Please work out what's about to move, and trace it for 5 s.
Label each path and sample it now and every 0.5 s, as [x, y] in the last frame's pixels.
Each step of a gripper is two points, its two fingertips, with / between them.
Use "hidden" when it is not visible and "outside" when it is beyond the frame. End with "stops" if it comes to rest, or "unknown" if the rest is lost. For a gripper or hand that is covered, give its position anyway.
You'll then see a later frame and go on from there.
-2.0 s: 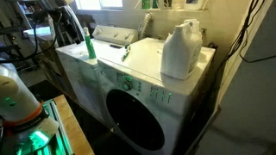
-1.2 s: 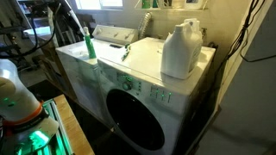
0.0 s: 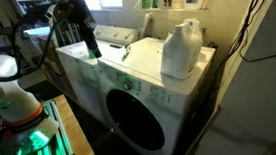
gripper: [101, 58]/[97, 49] [107, 65]/[103, 55] [109, 75]/[104, 64] [110, 93]/[104, 78] [117, 99]/[108, 85] [125, 99]/[116, 86] [125, 93]/[116, 82] [125, 88]/[121, 85] [130, 83]/[130, 83] [133, 85]/[133, 85] [135, 88]/[135, 88]

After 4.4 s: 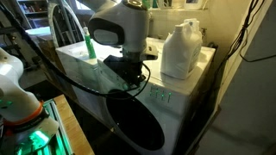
gripper: [133, 84]/[133, 84] [135, 88]/[135, 88] [136, 88]/[136, 88] [137, 87]/[137, 87] stops

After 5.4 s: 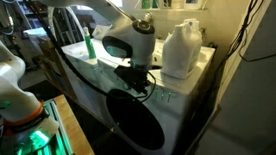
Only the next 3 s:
gripper: [138, 86]/[138, 86] [138, 86]/[138, 86] [138, 85]/[138, 85] [134, 84]/[134, 84] [119, 77]/[117, 75] [111, 64]/[106, 61] [108, 48]/[101, 46]

